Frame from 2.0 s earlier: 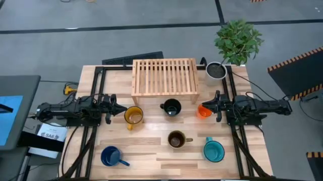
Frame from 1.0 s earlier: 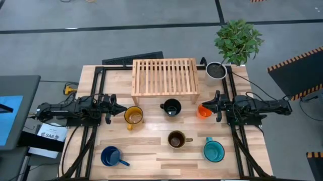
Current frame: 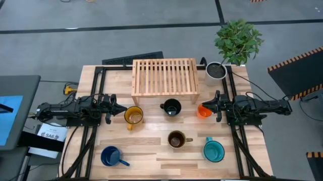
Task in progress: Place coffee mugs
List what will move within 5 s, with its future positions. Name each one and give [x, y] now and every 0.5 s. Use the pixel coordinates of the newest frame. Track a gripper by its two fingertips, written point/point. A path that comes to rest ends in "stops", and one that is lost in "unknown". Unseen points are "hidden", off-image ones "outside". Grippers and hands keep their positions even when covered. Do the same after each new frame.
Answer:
orange mug: [204, 111] [204, 111] [204, 111] [204, 111] [204, 111] [204, 111] [204, 111] [204, 111] [206, 111] [213, 110] [188, 69]
robot's right gripper: [202, 105]/[202, 103] [202, 105]/[202, 103] [202, 104]/[202, 102] [207, 98]/[206, 96] [208, 95]/[207, 94] [206, 105]/[209, 100] [209, 106]/[215, 103] [208, 109]/[214, 105] [210, 109]/[210, 109] [215, 104]/[215, 103] [192, 64]/[193, 63]

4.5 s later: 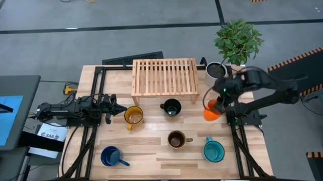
orange mug: [213, 110] [188, 69] [190, 59] [190, 59] [189, 60] stops
robot's right gripper: [215, 104]/[215, 103] [192, 64]/[193, 63] [195, 56]/[196, 56] [195, 56]/[195, 56] [193, 57]/[194, 56] [192, 57]/[194, 56] [190, 59]/[194, 57] [189, 61]/[193, 58] [190, 55]/[195, 52] [187, 56]/[192, 53] [196, 86]/[197, 80]

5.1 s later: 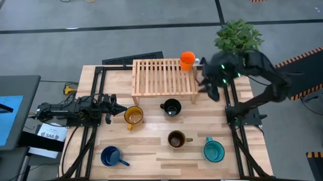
dark blue mug: [112, 156] [112, 156] [112, 156] [112, 156] [112, 156] [112, 156] [112, 156] [112, 157] [130, 112] [141, 72] [142, 66]
robot's left gripper: [127, 109]/[127, 109] [127, 109]/[127, 109] [127, 106]/[127, 106] [112, 99]/[111, 99] [111, 131]/[109, 135] [112, 144]/[110, 149] [113, 145]/[112, 150] [114, 147]/[114, 147] [126, 102]/[126, 102] [135, 66]/[135, 66] [135, 60]/[135, 60]
robot's right gripper: [198, 92]/[199, 86] [193, 114]/[192, 109] [176, 106]/[176, 100] [170, 103]/[170, 98] [174, 101]/[174, 96] [176, 104]/[176, 99] [177, 106]/[177, 101] [177, 107]/[177, 101] [176, 105]/[177, 100] [175, 102]/[175, 97] [175, 102]/[175, 97]

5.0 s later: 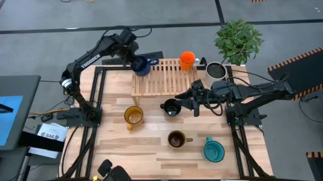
olive brown ceramic mug: [177, 139] [177, 139] [177, 139] [177, 139] [177, 139] [177, 139] [177, 139] [177, 137] [175, 125] [173, 114] [173, 74]
robot's left gripper: [135, 60]/[135, 60] [133, 60]/[134, 61] [133, 60]/[135, 61] [138, 58]/[141, 60] [136, 51]/[139, 53] [134, 62]/[135, 65] [125, 84]/[124, 87] [124, 84]/[123, 88] stops
robot's right gripper: [175, 102]/[175, 97] [175, 102]/[175, 97] [175, 102]/[175, 97] [175, 102]/[175, 97] [175, 101]/[175, 97] [175, 102]/[175, 97] [184, 125]/[188, 123] [181, 137]/[184, 134] [181, 139]/[183, 138] [179, 110]/[180, 109] [178, 73]/[180, 72]

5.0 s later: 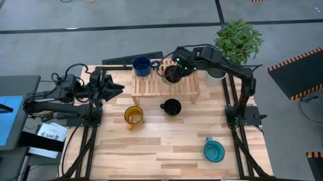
olive brown ceramic mug: [173, 74] [172, 78] [169, 77] [169, 77] [169, 77] [169, 77] [169, 77] [169, 76] [169, 72] [169, 69] [169, 66]
robot's right gripper: [178, 73]/[180, 72] [177, 76]/[179, 76] [173, 75]/[178, 74] [172, 64]/[178, 62] [183, 88]/[184, 87] [170, 106]/[170, 106] [168, 91]/[168, 91] [168, 86]/[168, 86] [167, 82]/[167, 82] [167, 79]/[167, 79] [167, 76]/[167, 76]

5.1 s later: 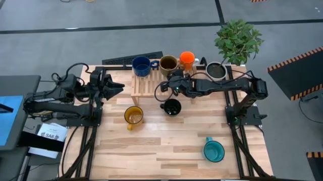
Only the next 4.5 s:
amber glass mug: [134, 117] [134, 117] [134, 117] [134, 117] [134, 117] [134, 119] [133, 124] [137, 101] [140, 90] [141, 86]
robot's left gripper: [124, 85]/[123, 88] [124, 85]/[123, 88] [124, 92]/[123, 95] [123, 112]/[125, 114] [123, 112]/[126, 115] [124, 113]/[128, 116] [126, 120]/[127, 120] [130, 94]/[130, 94] [136, 82]/[136, 82] [135, 76]/[136, 77]
robot's right gripper: [167, 76]/[167, 76] [164, 79]/[164, 79] [181, 103]/[181, 103] [193, 105]/[193, 105] stops

